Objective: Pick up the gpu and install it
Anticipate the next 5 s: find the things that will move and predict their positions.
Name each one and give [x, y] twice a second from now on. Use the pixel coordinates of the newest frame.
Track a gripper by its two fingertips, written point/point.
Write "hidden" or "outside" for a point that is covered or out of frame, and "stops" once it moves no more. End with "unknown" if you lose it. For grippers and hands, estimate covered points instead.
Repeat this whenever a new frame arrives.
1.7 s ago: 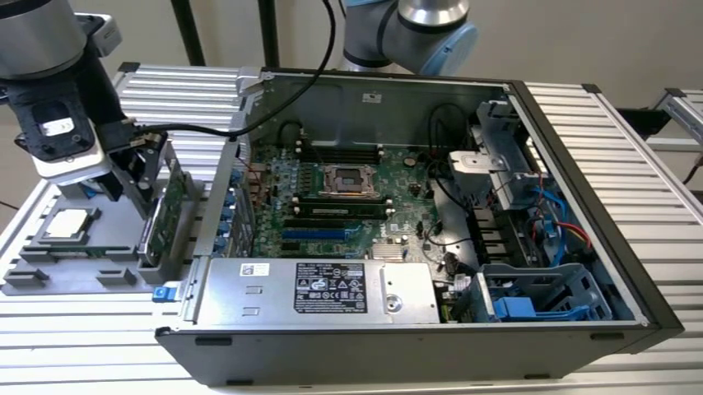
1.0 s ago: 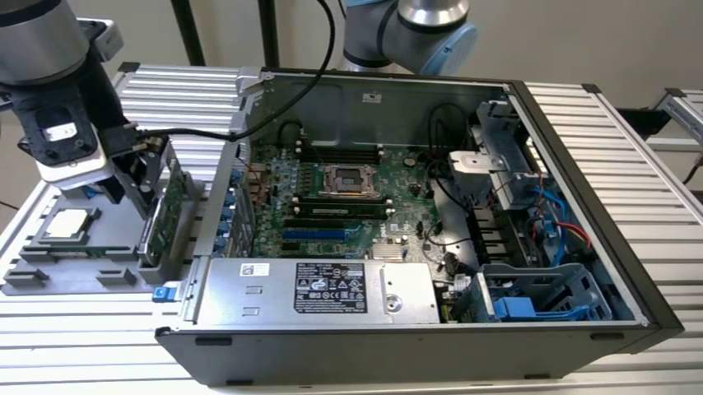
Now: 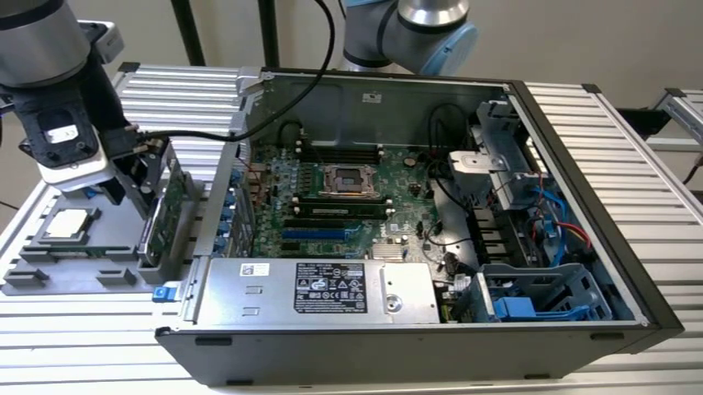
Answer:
gripper: [166, 197]/[90, 193] [166, 197]/[90, 194] [166, 198]/[91, 195] [167, 201]/[92, 198] [169, 202]/[93, 201] [169, 203]/[93, 203] [170, 204]/[95, 205] [171, 205]/[96, 206] [173, 204]/[99, 205] [175, 203]/[102, 204] [177, 204]/[105, 205]

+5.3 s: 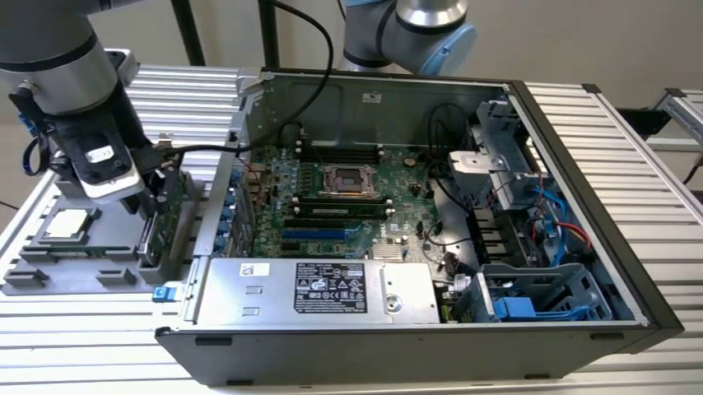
gripper: [178, 205]/[107, 205] [180, 205]/[109, 205] [181, 208]/[112, 208] [183, 211]/[114, 211] [184, 214]/[116, 214] [184, 215]/[117, 215] [185, 216]/[117, 216] [185, 215]/[117, 216] [159, 220]/[150, 220] stops

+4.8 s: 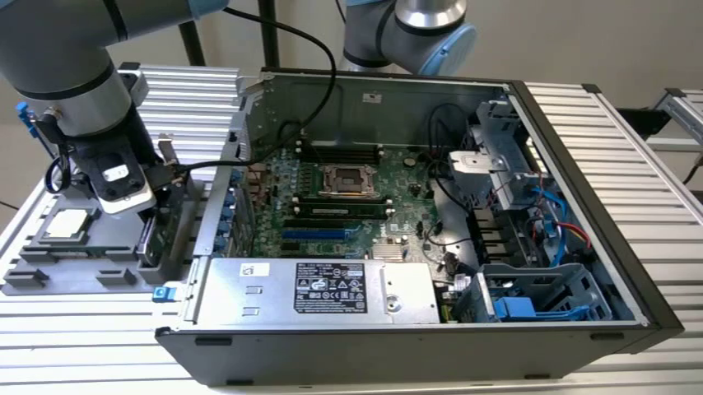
gripper: [155, 221]/[155, 221] [155, 221]/[155, 221] [155, 221]/[155, 221] [154, 221]/[154, 221] [153, 218]/[153, 218] [151, 215]/[151, 215] [151, 213]/[151, 213] [150, 213]/[150, 213] [150, 213]/[150, 213] [149, 210]/[149, 210] [148, 208]/[148, 208]

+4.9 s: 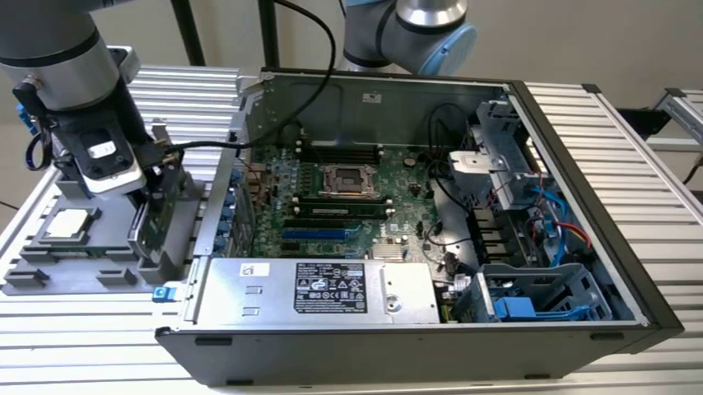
green graphics card: [155, 206] [154, 204] [152, 202] [151, 200] [151, 199] [150, 197] [149, 196] stops
gripper: [148, 208]/[148, 208] [147, 205]/[147, 205] [145, 203]/[145, 203] [144, 200]/[144, 200] [143, 198]/[143, 198] [142, 197]/[142, 197] [141, 195]/[141, 195] stops

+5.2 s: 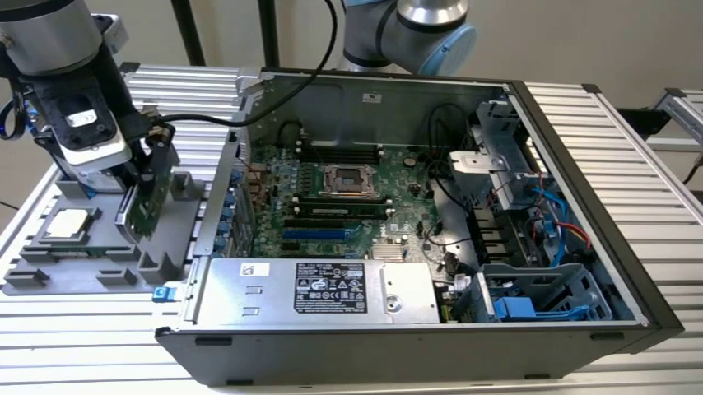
green graphics card: [146, 192] [145, 191] [144, 190] [143, 189] [142, 187] [141, 186] [140, 184] [139, 182] [138, 179] stops
gripper: [138, 191]/[138, 191] [137, 190]/[137, 190] [136, 189]/[136, 189] [136, 188]/[136, 188] [135, 187]/[135, 187] [134, 185]/[134, 185] [132, 182]/[132, 182] [131, 179]/[131, 179] [129, 177]/[129, 177] stops

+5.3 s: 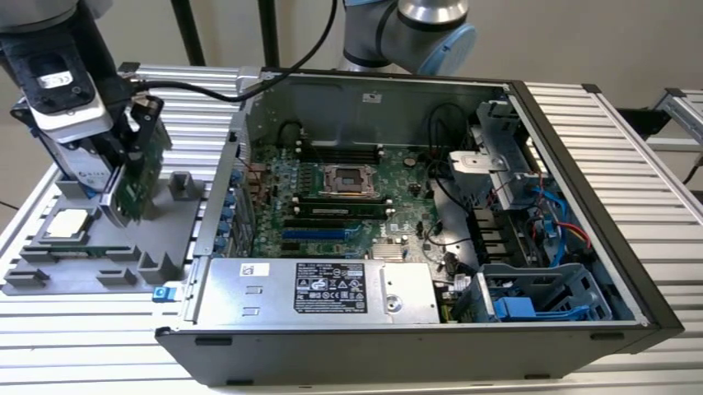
green graphics card: [135, 174] [134, 172] [133, 170] [132, 168] [132, 166] [130, 164] [130, 161] [129, 159] [127, 157] [126, 154] [124, 151]
gripper: [126, 171]/[126, 171] [125, 169]/[125, 169] [124, 168]/[124, 168] [123, 166]/[123, 166] [123, 164]/[123, 164] [121, 162]/[121, 162] [120, 159]/[120, 159] [119, 157]/[119, 157] [117, 155]/[117, 155] stops

